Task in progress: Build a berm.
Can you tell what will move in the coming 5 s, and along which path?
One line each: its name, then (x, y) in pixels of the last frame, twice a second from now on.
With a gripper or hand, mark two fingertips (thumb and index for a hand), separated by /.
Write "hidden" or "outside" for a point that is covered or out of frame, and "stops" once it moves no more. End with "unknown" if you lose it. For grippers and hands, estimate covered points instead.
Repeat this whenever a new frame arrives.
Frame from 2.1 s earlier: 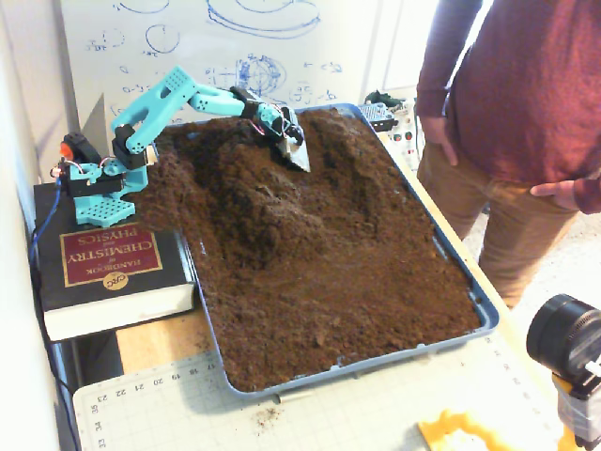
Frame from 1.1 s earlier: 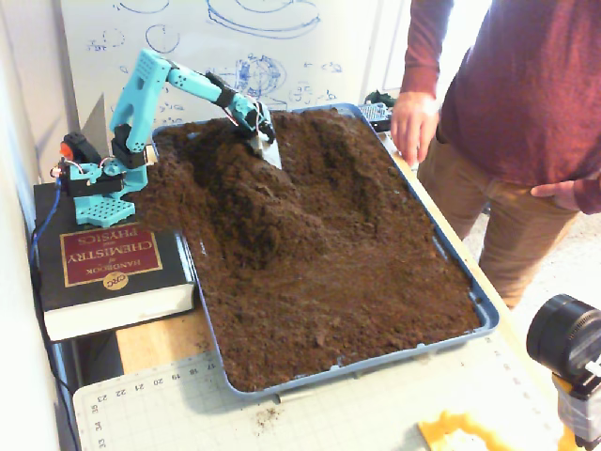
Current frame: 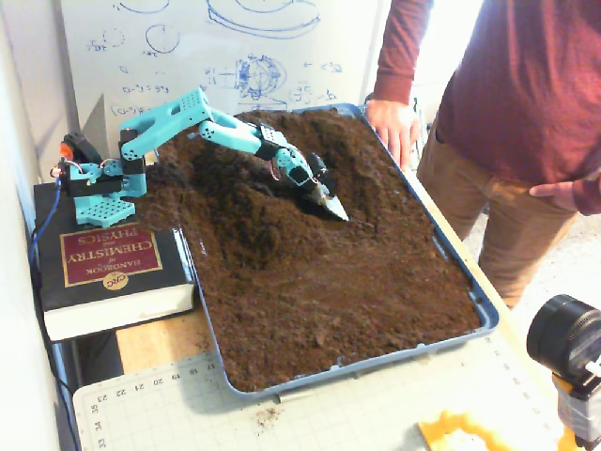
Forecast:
metal scoop blade: (330, 203) (300, 196) (303, 184) (333, 188) (319, 210) (291, 192) (265, 164) (234, 150) (218, 176) (213, 193) (225, 194)
turquoise robot gripper: (319, 197)/(332, 193) (291, 188)/(304, 187) (294, 175)/(306, 174) (323, 181)/(336, 179) (312, 202)/(325, 204) (284, 183)/(296, 184) (259, 154)/(272, 154) (229, 139)/(243, 139) (212, 164)/(226, 164) (207, 181)/(221, 182) (218, 180)/(232, 182)

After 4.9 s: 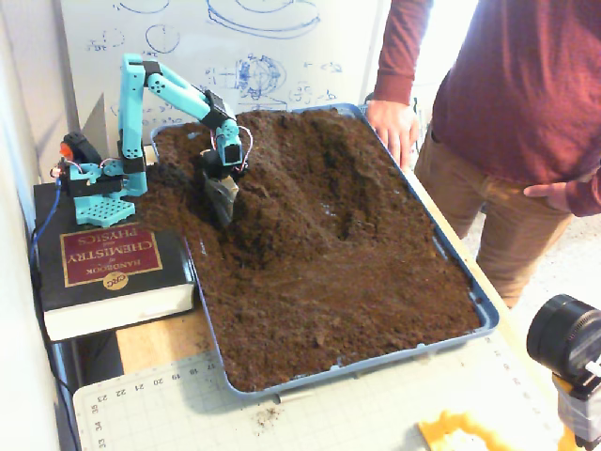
metal scoop blade: (222, 195) (239, 189) (239, 184) (204, 178) (214, 161) (226, 155) (220, 158) (210, 163) (195, 190) (213, 225) (254, 219)
brown soil mound: (259, 191) (266, 190) (267, 190) (267, 190) (267, 189) (271, 187) (272, 187) stops
turquoise robot gripper: (214, 181)/(228, 183) (233, 177)/(247, 178) (232, 172)/(246, 171) (197, 166)/(210, 164) (207, 150)/(221, 148) (219, 144)/(232, 142) (213, 148)/(226, 146) (203, 153)/(216, 151) (189, 178)/(203, 177) (207, 212)/(221, 210) (247, 207)/(262, 204)

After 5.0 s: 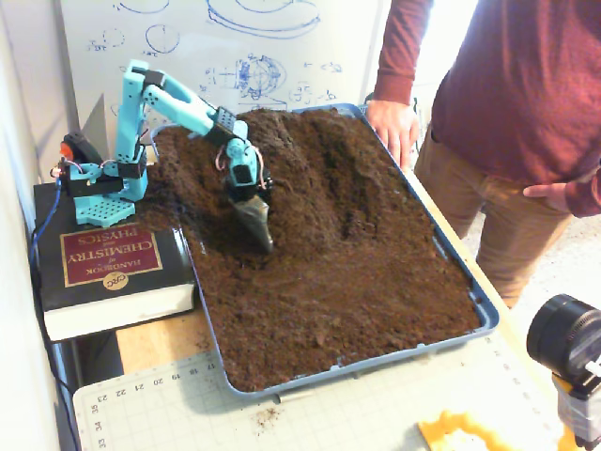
metal scoop blade: (254, 219) (254, 211) (255, 203) (254, 196) (248, 192) (247, 191) (252, 185) (258, 169) (264, 153) (286, 144) (326, 136)
turquoise robot gripper: (247, 207)/(262, 204) (248, 199)/(262, 196) (248, 191)/(263, 188) (248, 183)/(262, 181) (242, 178)/(256, 178) (241, 175)/(255, 177) (246, 170)/(260, 172) (251, 156)/(265, 156) (257, 142)/(271, 140) (278, 135)/(291, 132) (316, 129)/(328, 124)

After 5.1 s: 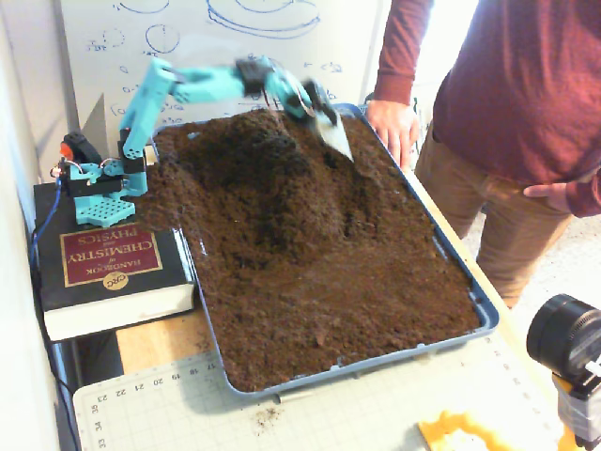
metal scoop blade: (334, 134) (328, 172) (327, 179) (329, 160) (332, 135) (334, 110) (343, 143) (306, 166) (302, 165) (316, 161) (338, 178)
turquoise robot gripper: (324, 128)/(335, 122) (320, 166)/(332, 162) (318, 173)/(330, 171) (320, 153)/(332, 150) (322, 129)/(334, 125) (324, 104)/(335, 99) (330, 138)/(341, 133) (299, 158)/(311, 156) (295, 155)/(307, 153) (308, 151)/(320, 148) (328, 168)/(342, 166)
human hand on the left: (416, 139)/(405, 169) (416, 139)/(405, 169) (416, 139)/(405, 169) (416, 139)/(405, 169) (416, 139)/(405, 169) (416, 139)/(405, 169) (416, 139)/(405, 169) (416, 139)/(405, 169) (416, 139)/(405, 169) (409, 118)/(397, 137) (415, 97)/(398, 106)

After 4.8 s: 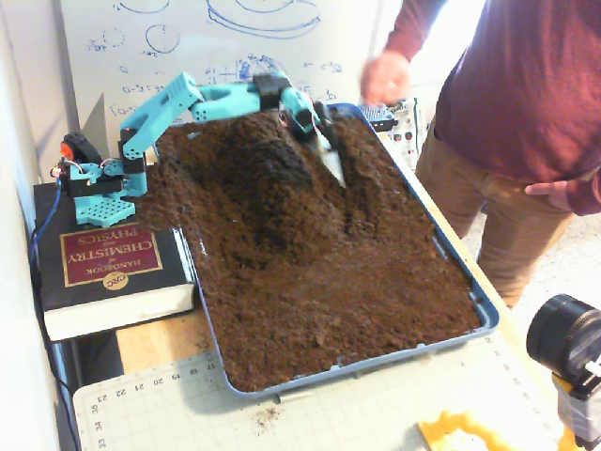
metal scoop blade: (331, 158) (349, 209) (328, 224) (310, 216) (302, 199) (315, 169) (302, 120) (221, 165) (203, 213) (212, 221) (222, 221)
turquoise robot gripper: (321, 148)/(333, 145) (339, 198)/(354, 198) (318, 213)/(333, 213) (303, 206)/(318, 206) (296, 188)/(311, 188) (308, 158)/(322, 160) (293, 110)/(307, 112) (213, 151)/(228, 152) (196, 198)/(211, 199) (206, 206)/(221, 206) (215, 206)/(230, 205)
human hand on the left: (403, 98)/(389, 104) (432, 96)/(411, 108) (455, 138)/(453, 150) (457, 149)/(459, 163) stops

